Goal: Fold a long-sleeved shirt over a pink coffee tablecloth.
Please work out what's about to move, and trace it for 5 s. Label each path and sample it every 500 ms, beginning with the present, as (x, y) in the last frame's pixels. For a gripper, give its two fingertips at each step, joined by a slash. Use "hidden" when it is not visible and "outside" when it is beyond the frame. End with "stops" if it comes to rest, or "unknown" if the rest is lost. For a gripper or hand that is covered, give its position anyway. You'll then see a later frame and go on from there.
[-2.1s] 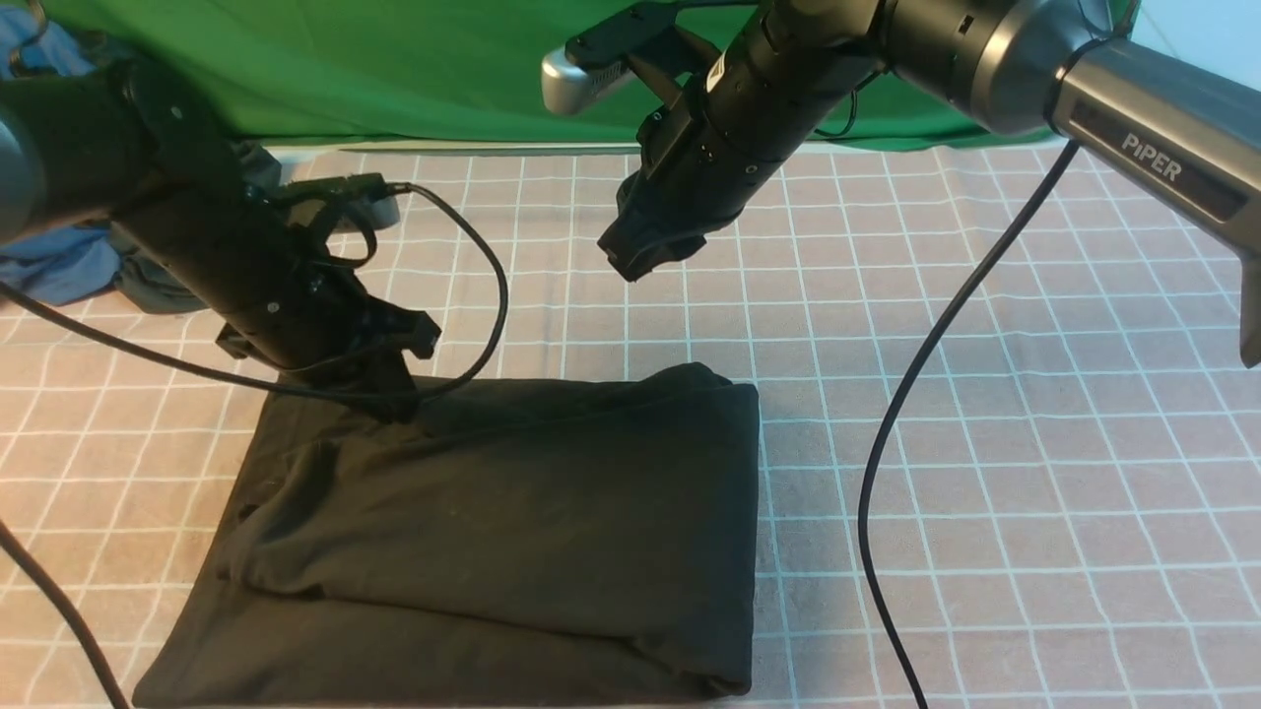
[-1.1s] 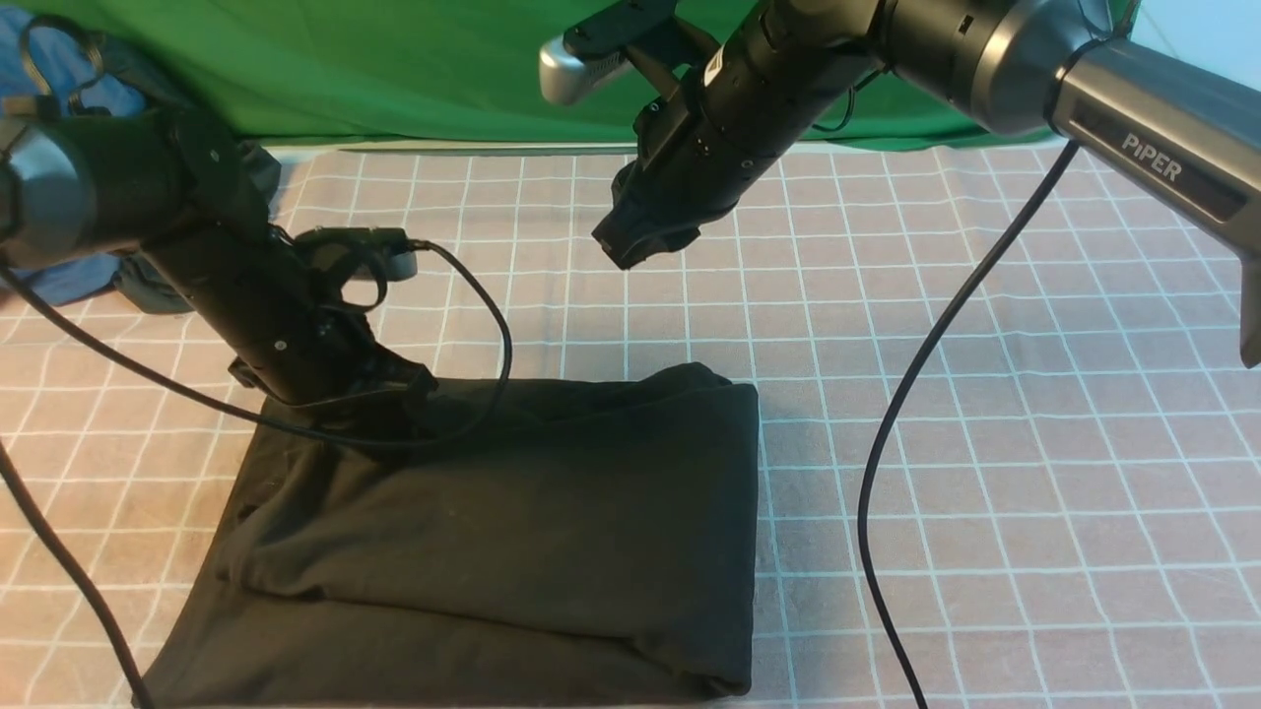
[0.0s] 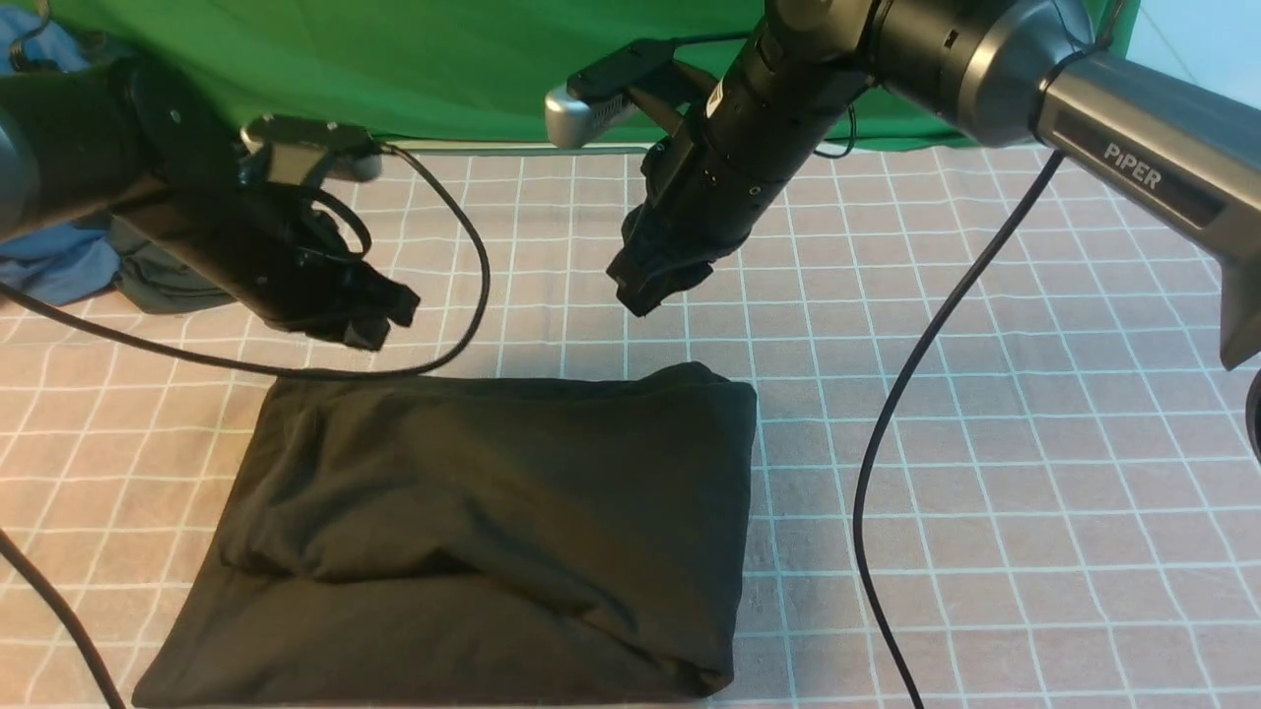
robot's left gripper: (370, 333)/(381, 336) (245, 444)/(307, 442) (217, 522)/(296, 516) (257, 535)/(266, 534) (222, 518)/(231, 518) (140, 533)/(211, 531) (452, 458)/(455, 457) (477, 596)/(480, 595) (421, 577)/(423, 577) (406, 592)/(408, 591) (286, 517)/(288, 517)
robot's right gripper: (622, 302)/(642, 286) (635, 315)/(656, 299) (660, 240)/(684, 224) (670, 210)/(695, 191) (685, 228)/(712, 209) (682, 231)/(709, 214) (760, 144)/(765, 140) (775, 160)/(779, 156) (796, 111)/(801, 108) (813, 95)/(819, 92) (780, 335)/(836, 319)

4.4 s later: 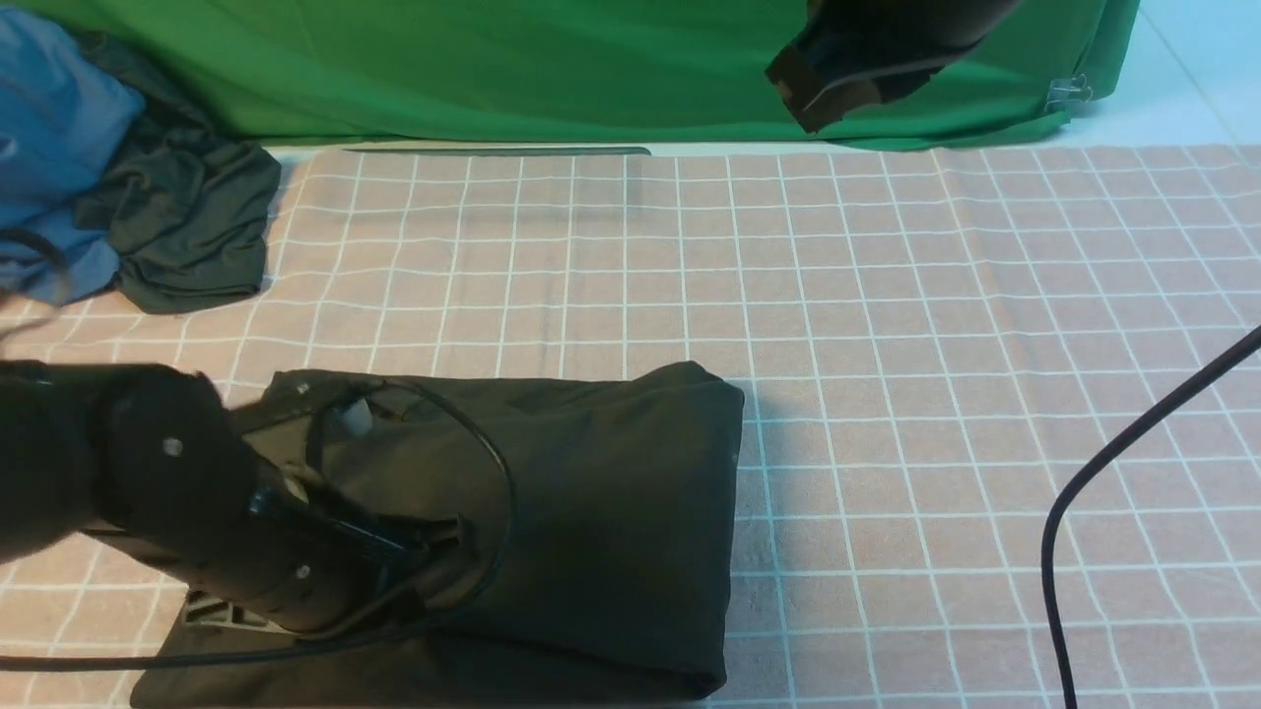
dark folded long-sleeved shirt: (467, 538) (467, 538) (467, 538) (468, 538) (489, 529) (594, 481) (669, 446) (682, 439) stops
robot's left gripper: (412, 623)/(414, 622) (313, 525)/(315, 525) (237, 532)/(240, 532) (222, 529)/(224, 528) (220, 528)/(223, 528) (217, 526)/(220, 526) (215, 521)/(218, 521) (215, 519)/(218, 519) (203, 517)/(206, 517) (173, 515)/(175, 514) (22, 616)/(24, 616)
robot's right gripper: (802, 104)/(807, 101) (835, 297)/(871, 283) (709, 410)/(795, 395) (664, 428)/(748, 425) (689, 421)/(703, 420) (798, 375)/(812, 374) (862, 327)/(885, 321) (939, 177)/(956, 174) outside outside outside

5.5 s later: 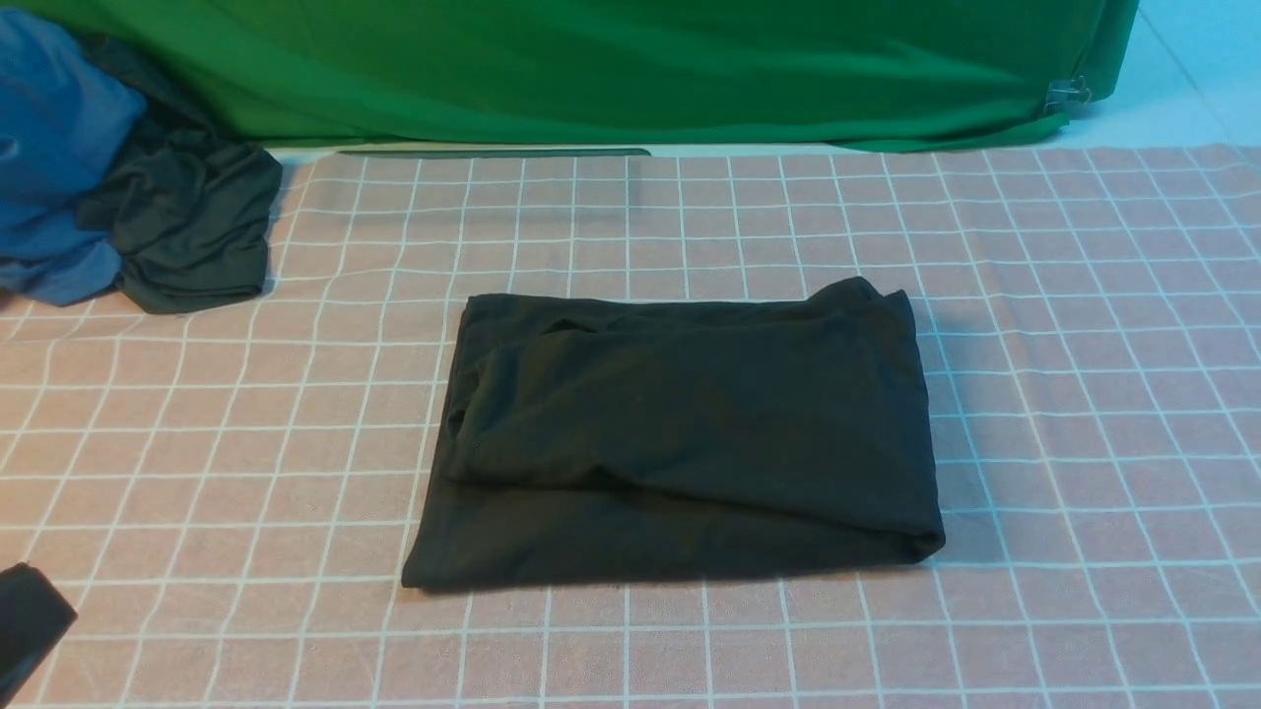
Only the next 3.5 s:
robot's left gripper: (26, 604)/(28, 604) (33, 550)/(36, 549) (48, 591)/(50, 590) stops

